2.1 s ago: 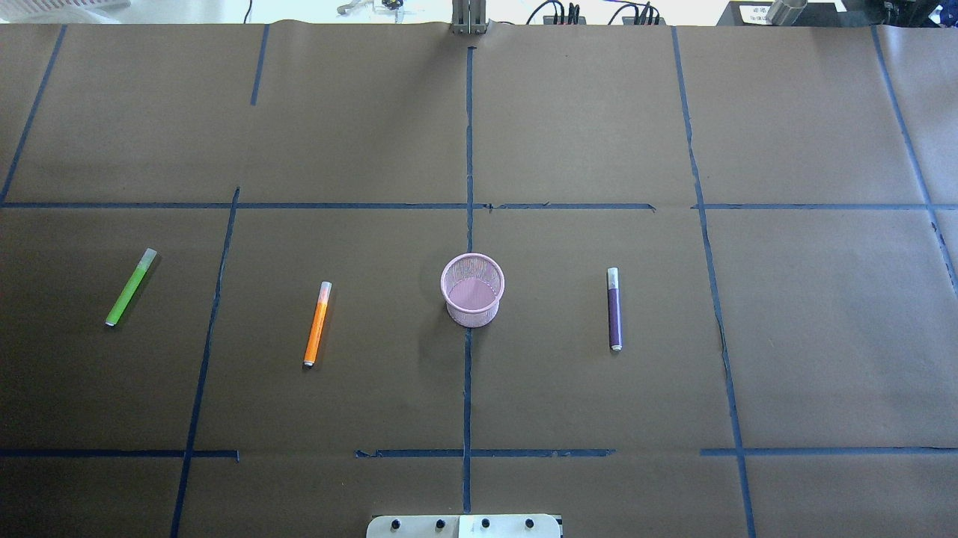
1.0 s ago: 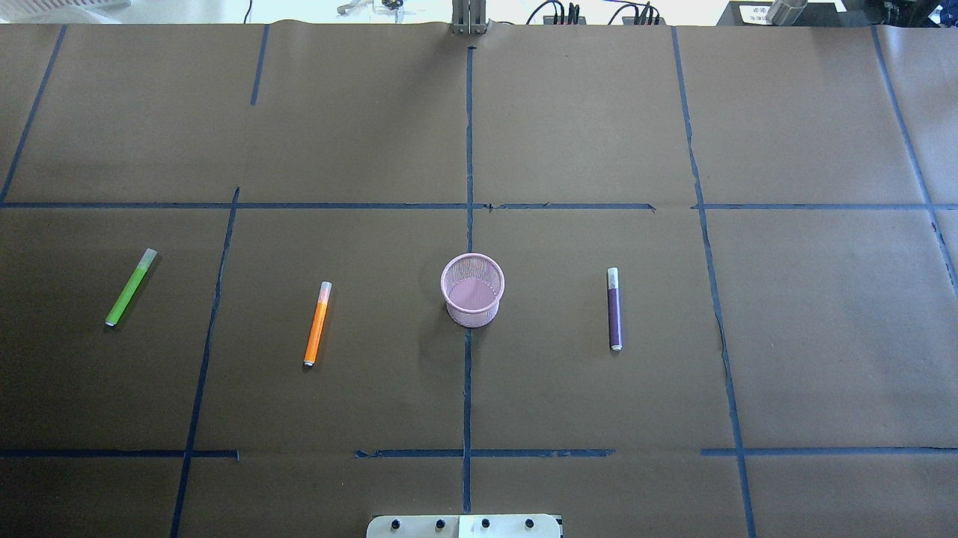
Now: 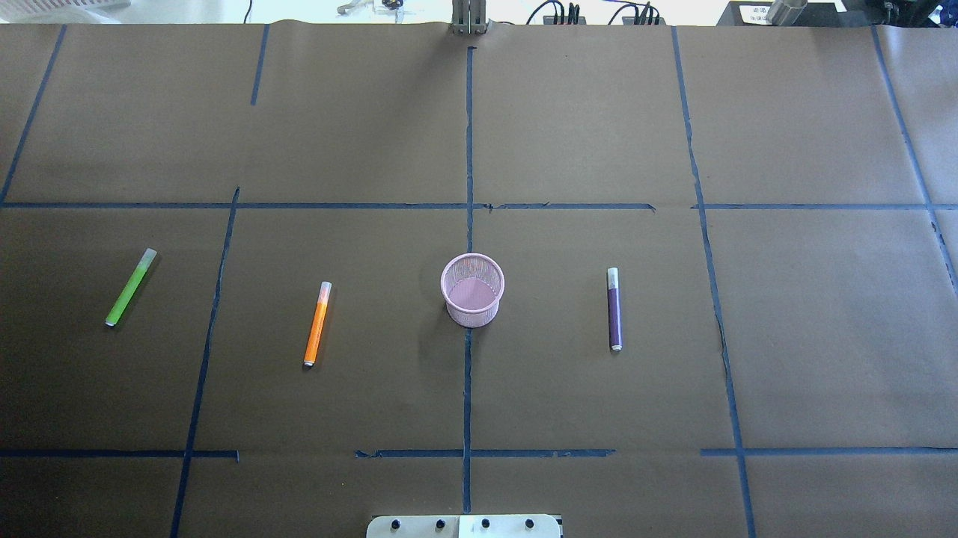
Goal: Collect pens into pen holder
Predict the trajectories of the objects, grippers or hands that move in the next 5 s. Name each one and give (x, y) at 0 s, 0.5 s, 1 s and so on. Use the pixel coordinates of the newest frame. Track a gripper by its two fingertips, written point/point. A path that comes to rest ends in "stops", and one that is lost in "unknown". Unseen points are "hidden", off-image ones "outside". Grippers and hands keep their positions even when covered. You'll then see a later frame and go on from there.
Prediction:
green pen: (132, 288) (132, 288) (132, 288) (132, 288) (132, 288) (132, 288) (162, 277) (261, 247) (387, 245) hidden hidden
robot's left gripper: outside outside/(11, 282) (79, 264)/(123, 291) (110, 267)/(154, 291) (119, 270)/(156, 291) (131, 280)/(147, 289) (164, 272)/(172, 276) (253, 235)/(263, 238) (382, 233)/(393, 235) (458, 258)/(470, 260) (461, 251)/(473, 252)

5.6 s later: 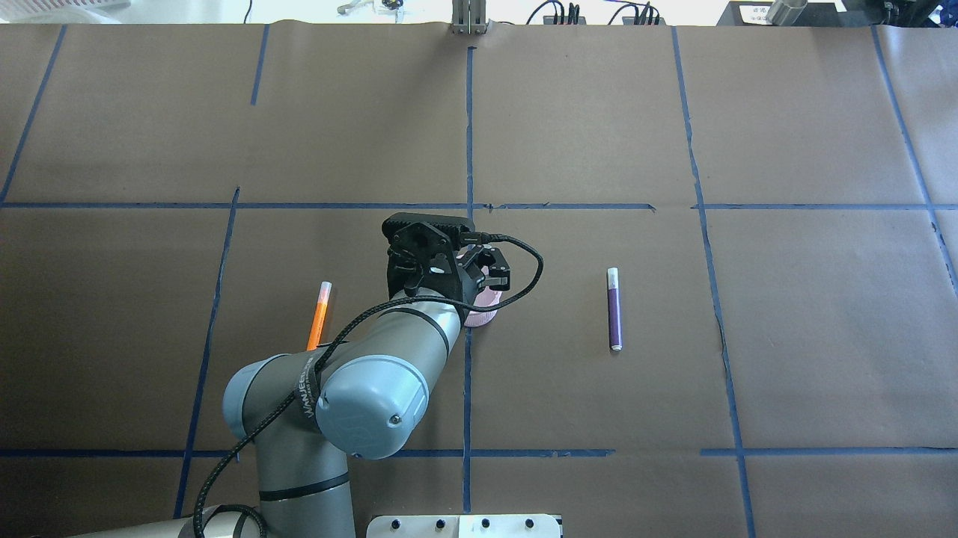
robot's left gripper: (463, 238)/(484, 240) (446, 229)/(505, 233) (409, 218)/(469, 222) (392, 216)/(451, 219) (382, 217)/(441, 219) (346, 214)/(404, 217) (300, 208)/(361, 218) (289, 207)/(352, 219) (289, 206)/(351, 218) (288, 206)/(351, 218) (280, 202)/(343, 216)

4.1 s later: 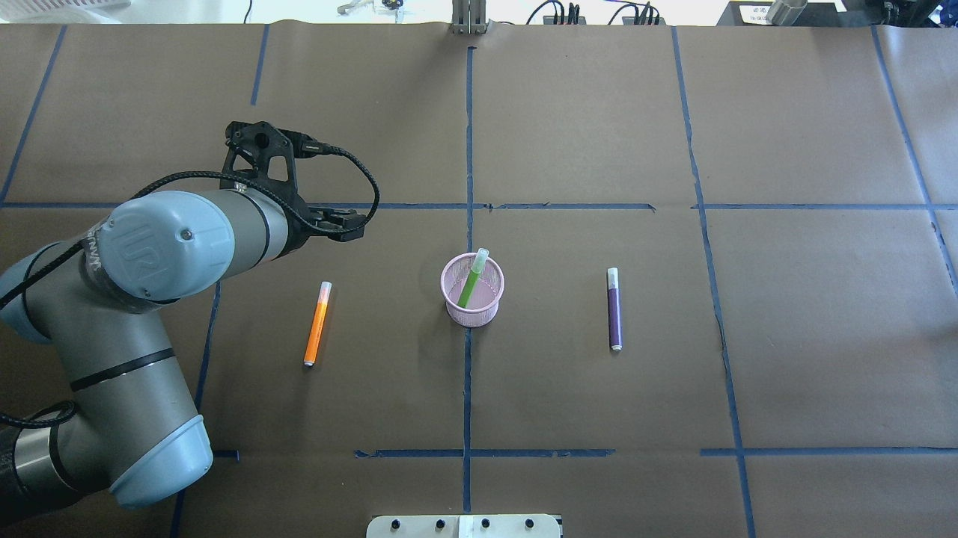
yellow pen: hidden hidden hidden (845, 226) (653, 231) (543, 242) (489, 246) (478, 262) (475, 279) stops
robot's left gripper: (289, 206)/(351, 218) (288, 205)/(351, 217) (275, 202)/(338, 217) (249, 211)/(310, 232) (243, 224)/(303, 245) (244, 231)/(303, 252) (246, 232)/(305, 253) (249, 234)/(308, 254) (255, 260)/(312, 279) (272, 282)/(327, 297) (271, 288)/(325, 298)
robot's right gripper: outside outside (954, 254)/outside (838, 222)/(847, 219) (639, 225)/(649, 224) (516, 240)/(528, 240) (479, 246)/(491, 247) (471, 243)/(496, 246) (450, 243)/(507, 250) (464, 240)/(525, 250) (522, 242)/(580, 254)

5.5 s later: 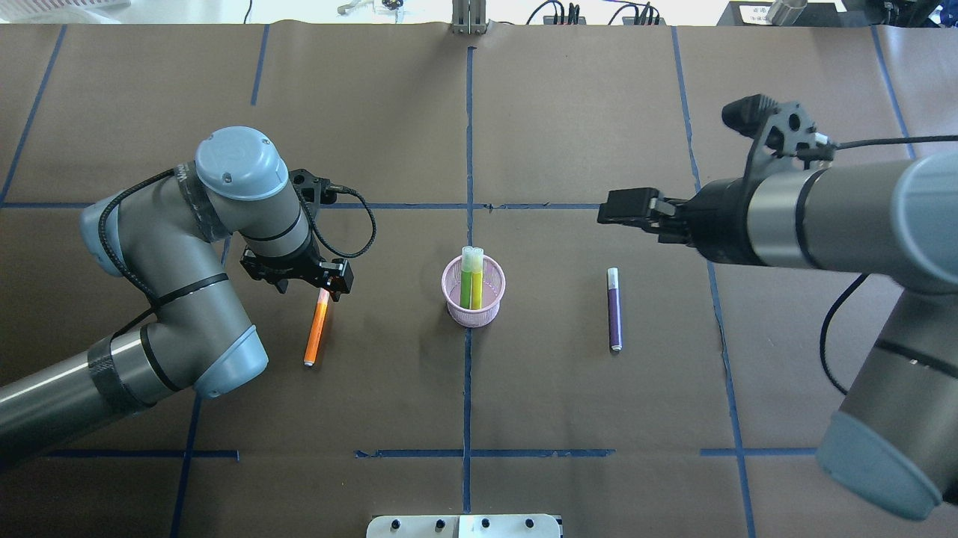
orange pen: (317, 324) (317, 324) (313, 324) (320, 322) (367, 304) (417, 284) (444, 268) (449, 260) (456, 263) (463, 271) (470, 279)
robot's left gripper: (288, 290)/(337, 298) (305, 298)/(341, 305) (314, 303)/(329, 306) (323, 302)/(332, 304) (357, 272)/(368, 274) (414, 254)/(426, 254) (431, 246)/(442, 246) (441, 238)/(452, 238) (437, 237)/(462, 236) (416, 232)/(478, 227) (399, 227)/(462, 229)
robot's right gripper: (598, 218)/(654, 235) (630, 213)/(687, 230) (631, 212)/(689, 230) (632, 211)/(691, 229) (644, 204)/(702, 224) (655, 208)/(714, 228) (672, 233)/(731, 247) (681, 245)/(741, 256) (683, 249)/(744, 260) (682, 275)/(743, 283) (631, 290)/(688, 294)

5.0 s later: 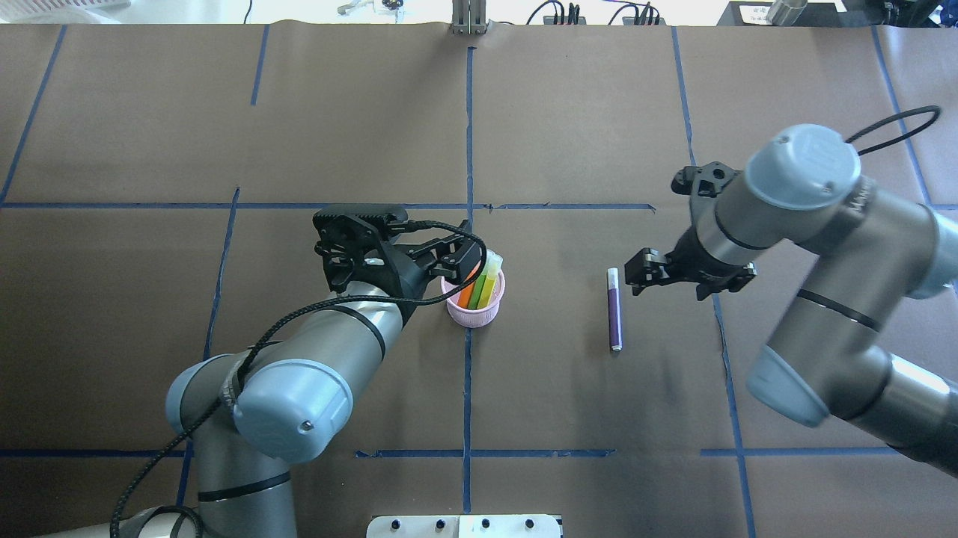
purple pen: (614, 309) (614, 309) (614, 309) (609, 304) (601, 294) (594, 285) (552, 263) (508, 244) (487, 253) (483, 249) (484, 265)
robot's left gripper: (402, 225)/(465, 226) (385, 241)/(447, 245) (385, 242)/(447, 246) (385, 242)/(446, 246) (385, 243)/(447, 247) (385, 241)/(447, 245) (371, 239)/(432, 243) (311, 213)/(367, 214) (266, 209)/(322, 213) (257, 211)/(313, 218) (255, 212)/(311, 219)
robot's right gripper: (636, 291)/(694, 295) (603, 287)/(655, 291) (591, 296)/(638, 299) (593, 307)/(623, 308) (603, 306)/(613, 307) (590, 287)/(600, 288) (547, 256)/(558, 259) (499, 241)/(510, 244) (482, 251)/(493, 254) (480, 241)/(492, 244) (471, 252)/(494, 256)

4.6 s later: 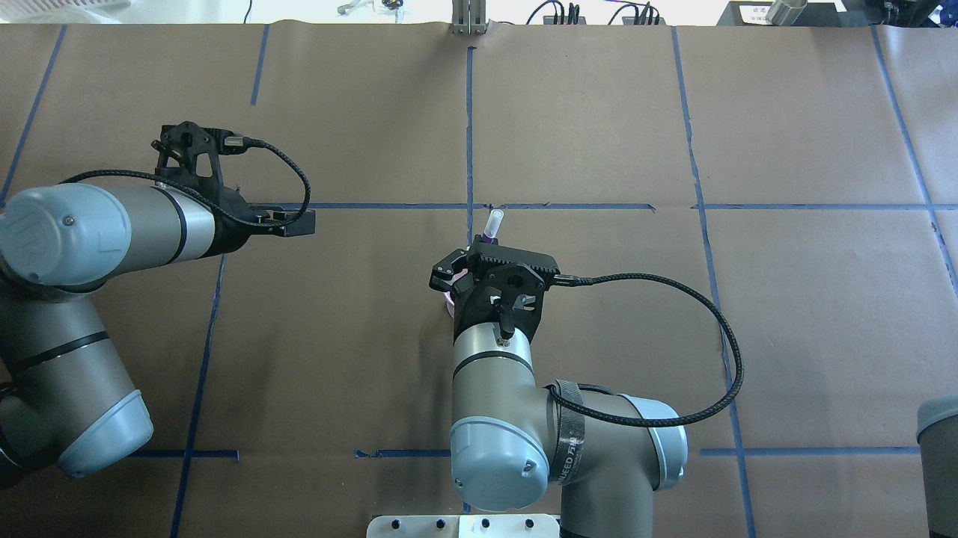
purple pen: (482, 248) (485, 271) (488, 293) stops
robot's left gripper: (256, 212)/(312, 218) (253, 212)/(309, 221) (216, 217)/(271, 236) (142, 214)/(194, 239) (18, 202)/(68, 229) outside outside outside outside outside outside
robot's right gripper: (479, 243)/(491, 245) (466, 252)/(499, 258) (495, 240)/(540, 247) (630, 225)/(673, 225) (827, 200)/(868, 194) outside outside outside outside outside outside

